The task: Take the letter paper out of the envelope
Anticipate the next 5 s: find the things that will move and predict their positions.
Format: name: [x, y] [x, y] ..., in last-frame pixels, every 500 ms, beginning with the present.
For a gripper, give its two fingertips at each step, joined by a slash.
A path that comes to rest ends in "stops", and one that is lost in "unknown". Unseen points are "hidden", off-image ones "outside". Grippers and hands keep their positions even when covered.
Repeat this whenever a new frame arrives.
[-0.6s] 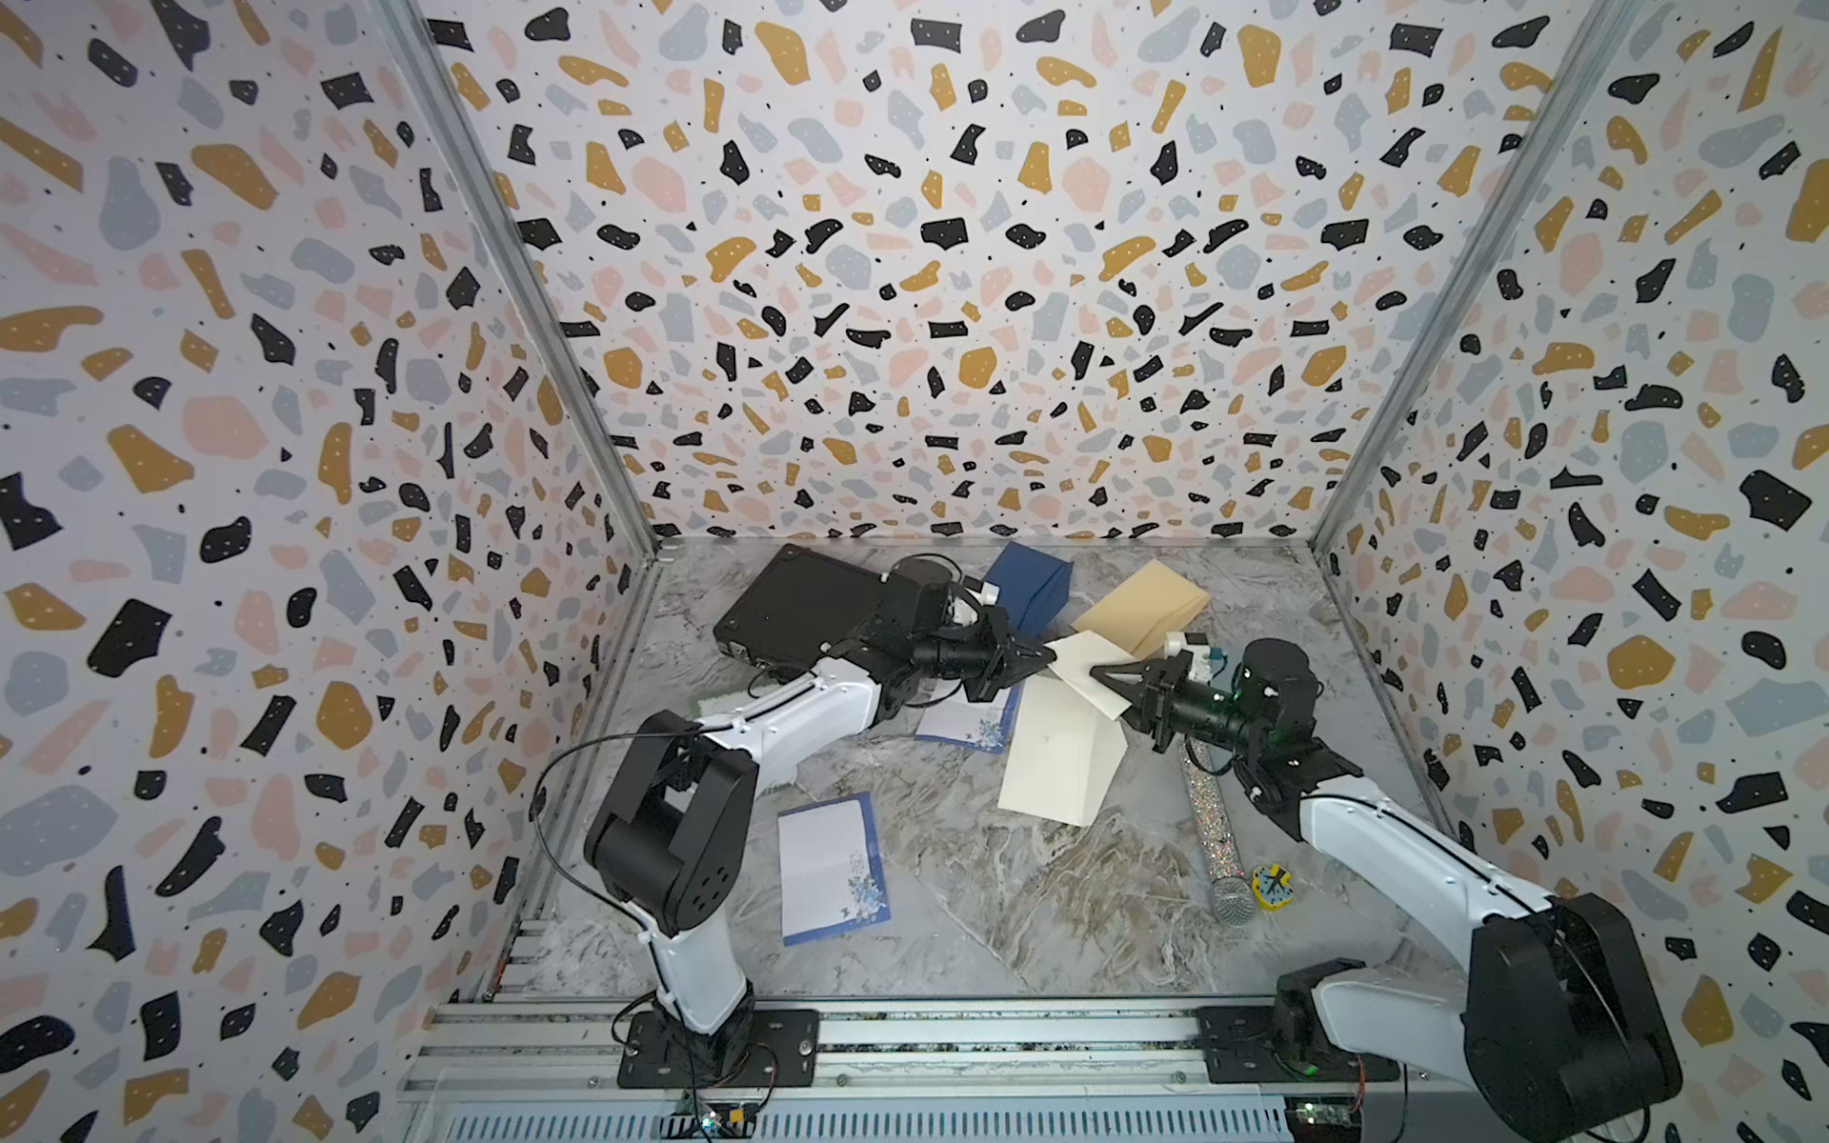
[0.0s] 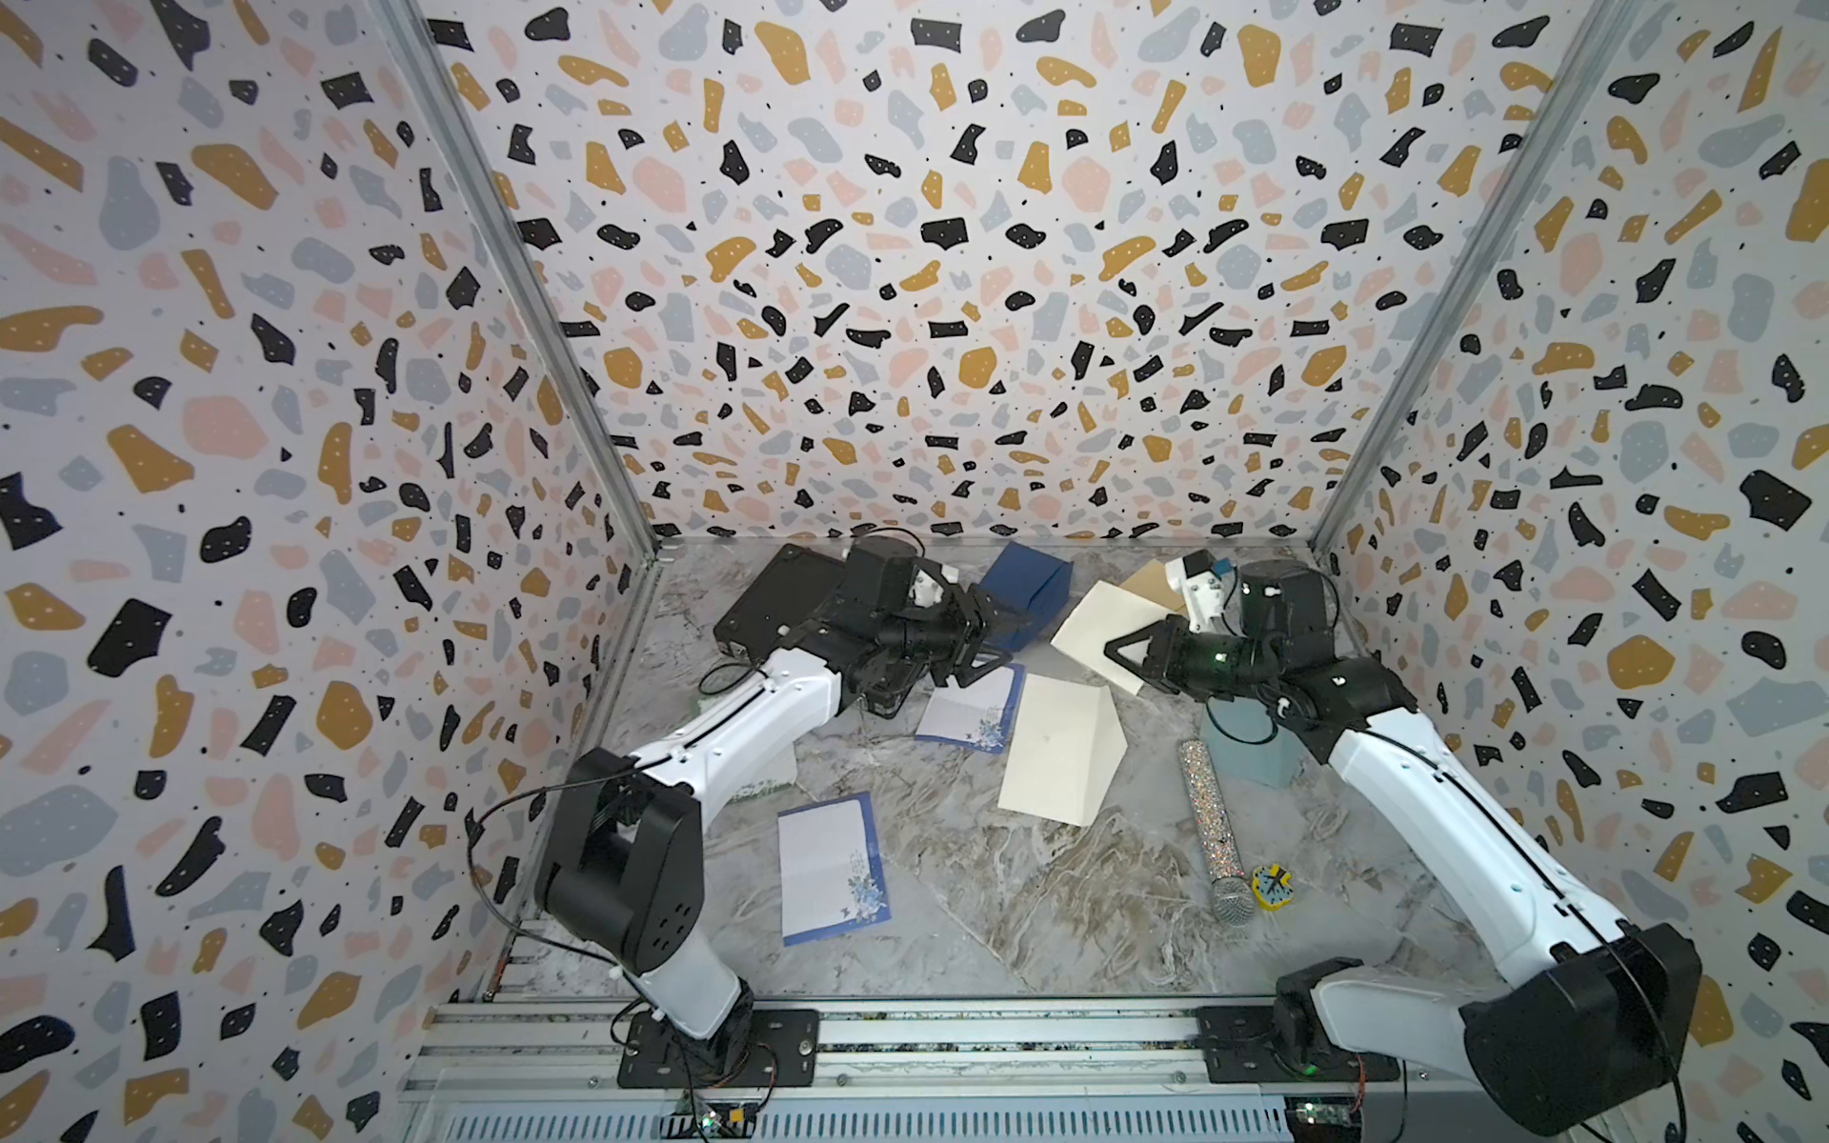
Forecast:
tan letter paper: [1112, 634] [1098, 653] [1084, 668] [1068, 665] [1043, 668] [1015, 673] [974, 720] [924, 794] [930, 828] stops
left gripper: [1017, 614]/[1003, 663] [994, 616]/[982, 672] [978, 621]/[966, 682] [1005, 646]/[991, 696] [1016, 660]/[1008, 686] [999, 652]/[996, 661] [957, 689]/[953, 697] [910, 765]/[905, 773] [904, 814]/[901, 823] [908, 817]/[904, 830] [900, 840]/[892, 858]
right gripper: [1106, 646]/[1109, 654] [1089, 664]/[1089, 673] [1076, 680]/[1073, 688] [1083, 676]/[1080, 687] [1080, 673]/[1077, 684] [1061, 684]/[1056, 707] [1055, 722]/[1066, 756] [1051, 753]/[1079, 787] [1047, 763]/[1075, 794] [1055, 757]/[1080, 789] [1059, 737]/[1080, 768]

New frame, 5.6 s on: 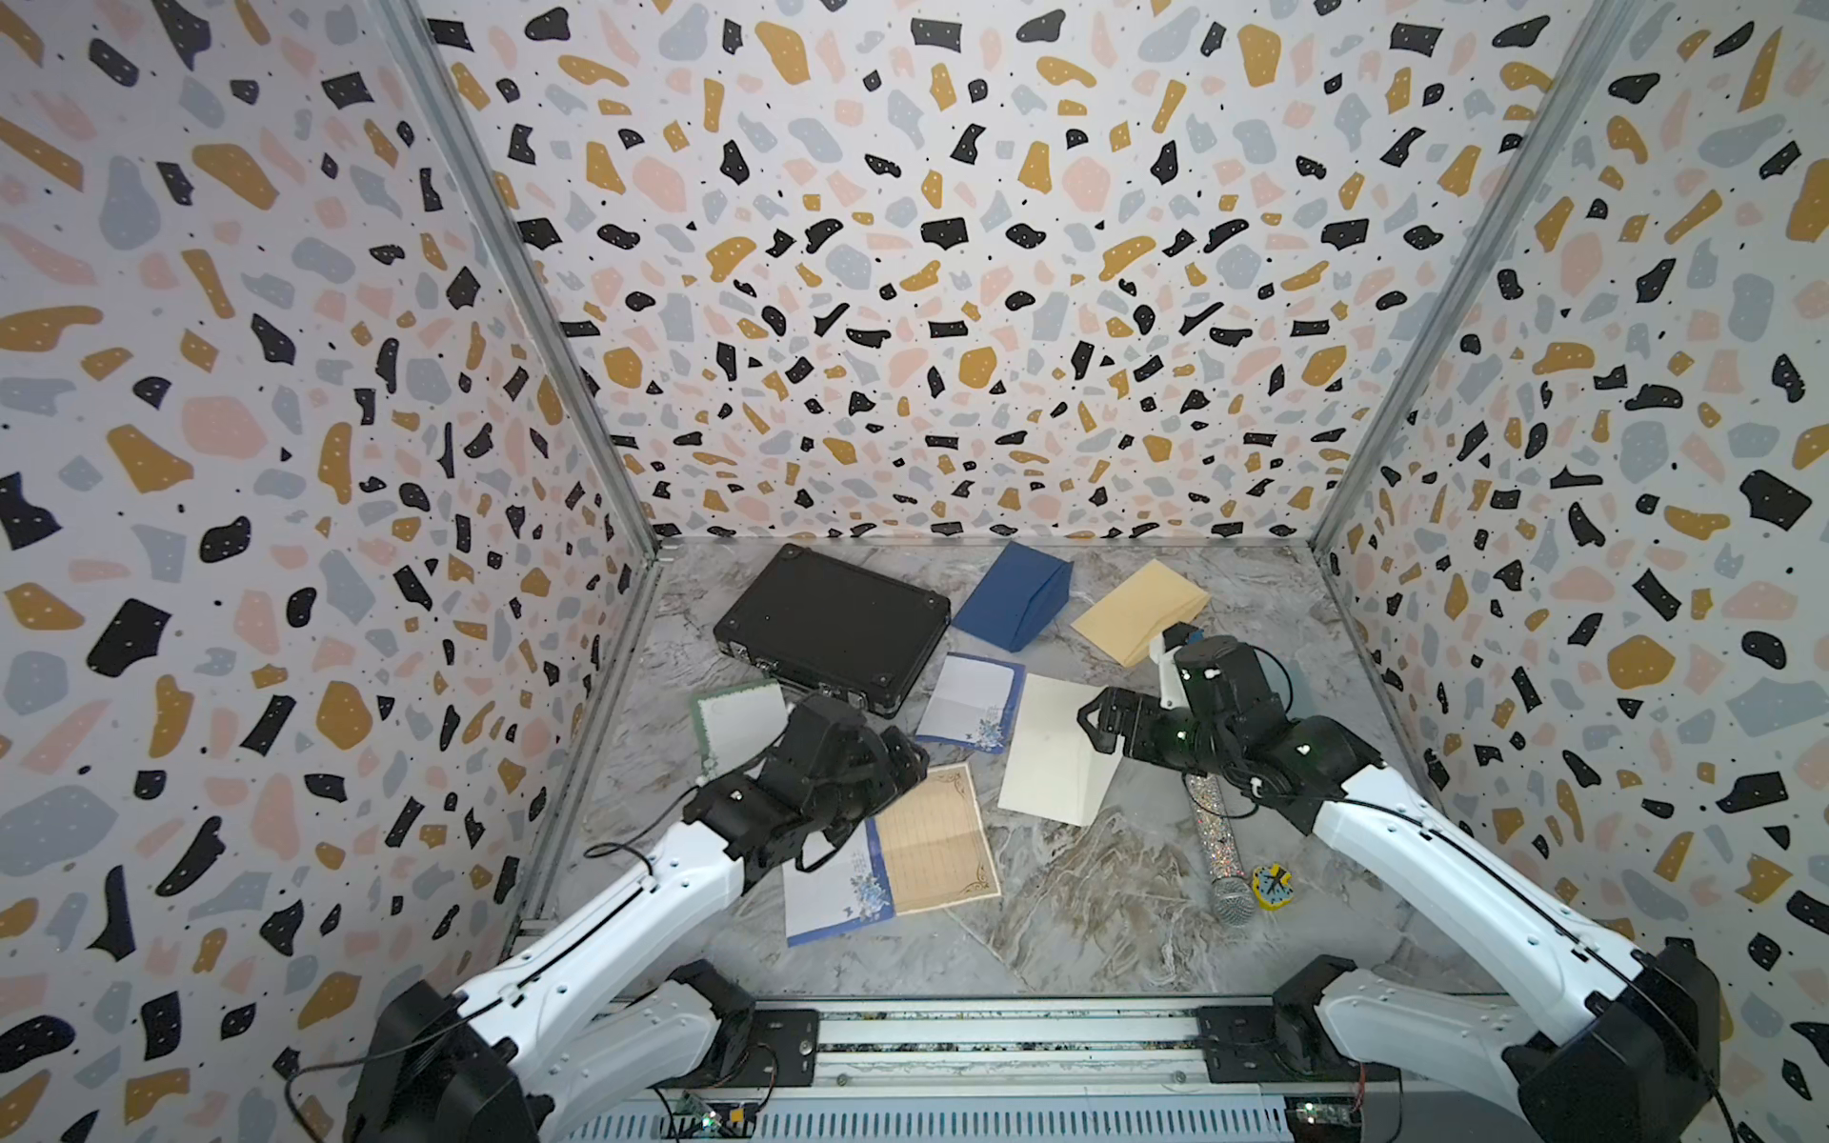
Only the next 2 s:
left gripper: [917, 746]/[926, 772] [803, 666]/[823, 692] [762, 708]/[788, 725] [732, 717]/[769, 720] [729, 723]/[769, 723]
right gripper: [1080, 712]/[1097, 746] [1152, 612]/[1146, 663] [1182, 688]/[1190, 719] [1186, 720]/[1212, 726] [1212, 712]/[1240, 717]

